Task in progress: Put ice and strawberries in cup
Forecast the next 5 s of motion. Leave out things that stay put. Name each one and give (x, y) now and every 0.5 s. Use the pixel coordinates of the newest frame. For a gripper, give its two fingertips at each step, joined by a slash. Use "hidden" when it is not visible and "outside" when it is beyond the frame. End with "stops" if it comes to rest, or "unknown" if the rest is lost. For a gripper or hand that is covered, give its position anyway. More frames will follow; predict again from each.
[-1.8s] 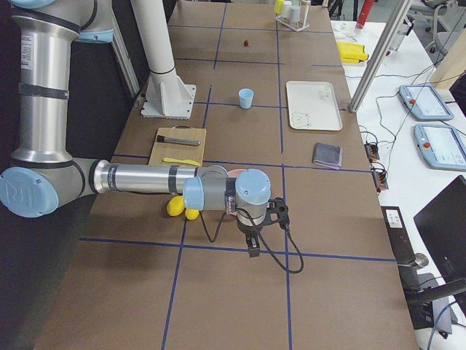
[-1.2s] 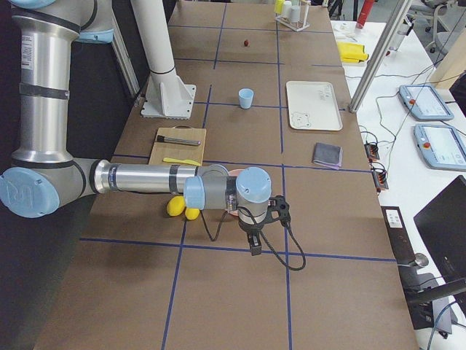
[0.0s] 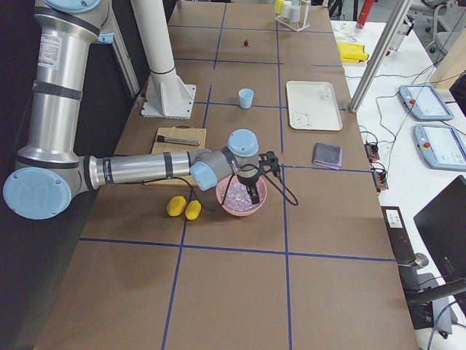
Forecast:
clear ice cube: (239, 206) (239, 206) (239, 206) (239, 206) (241, 197) (243, 189) (247, 167) (252, 132) (251, 111) (249, 93) (248, 82)
left gripper (near arm): (253, 203)/(258, 203) (246, 204)/(252, 204) (240, 205)/(246, 205) (237, 206)/(241, 206) (239, 198)/(243, 197) (241, 190)/(246, 189) (245, 169)/(249, 167) (250, 132)/(254, 132) (249, 112)/(253, 111) (247, 94)/(251, 93) (247, 84)/(249, 82)

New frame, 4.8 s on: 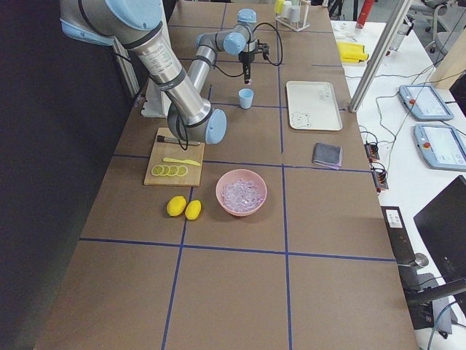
left gripper (near arm): (246, 83)/(249, 82) (248, 86)/(250, 84) (249, 88)/(251, 86) (251, 90)/(253, 88) (261, 110)/(264, 107) (271, 130)/(276, 126) (271, 155)/(278, 151) (261, 182)/(268, 180) (256, 189)/(262, 187) (252, 196)/(257, 195) (250, 198)/(255, 196)

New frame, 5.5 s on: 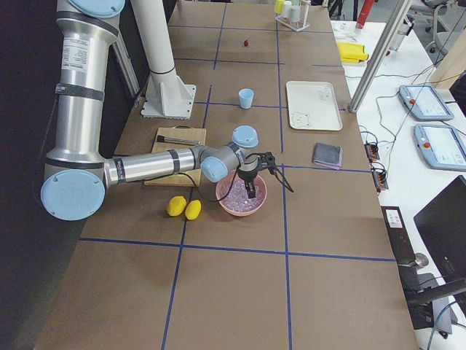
clear ice cube: (251, 197) (253, 191) (254, 185) (259, 162) (258, 129) (253, 101) (249, 90) (246, 84) hidden hidden hidden
left gripper (near arm): (249, 198)/(254, 197) (250, 192)/(255, 191) (252, 186)/(256, 185) (257, 163)/(262, 162) (256, 130)/(260, 129) (252, 102)/(256, 101) (248, 92)/(251, 90) (246, 86)/(248, 84) (246, 90)/(248, 88) (247, 93)/(249, 91) (253, 94)/(256, 93)

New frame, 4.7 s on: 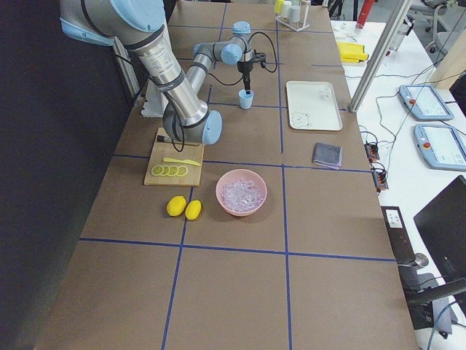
clear ice cube: (241, 189) (241, 189) (241, 189) (241, 189) (241, 189) (241, 189) (241, 189) (241, 189) (241, 189) (241, 188) (243, 177)
left gripper (near arm): (247, 94)/(249, 93) (257, 95)/(260, 93) (256, 118)/(260, 115) (254, 143)/(260, 140) (251, 168)/(258, 165) (247, 189)/(253, 187) (246, 191)/(251, 189) (243, 191)/(249, 190) (240, 190)/(246, 189) (239, 188)/(244, 188) (240, 178)/(245, 177)

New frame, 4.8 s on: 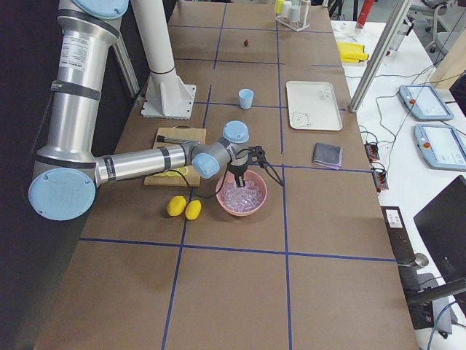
clear ice cube: (241, 186) (246, 160) (251, 134) (253, 112) (251, 101) (248, 91) (247, 85) hidden hidden hidden hidden
left gripper (near arm): (238, 187)/(243, 186) (243, 161)/(248, 160) (249, 135)/(253, 134) (252, 113)/(256, 112) (249, 103)/(253, 101) (247, 92)/(250, 90) (245, 88)/(248, 86) (245, 90)/(248, 89) (245, 93)/(248, 91) (263, 102)/(267, 99) (279, 115)/(285, 110)

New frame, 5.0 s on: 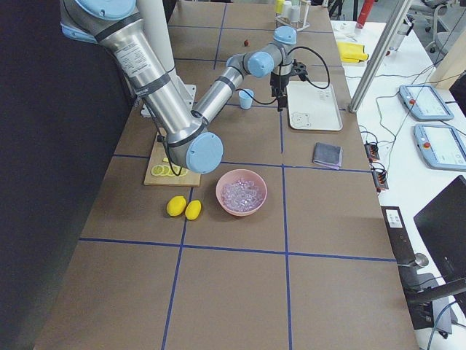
left gripper (near arm): (279, 112)/(285, 107) (275, 157)/(282, 153) (271, 202)/(280, 199) (257, 233)/(266, 232) (243, 257)/(252, 257) stops
right gripper (far arm): outside outside outside outside outside outside (253, 36)/(253, 33) (250, 41)/(250, 38) (248, 44)/(248, 42) stops

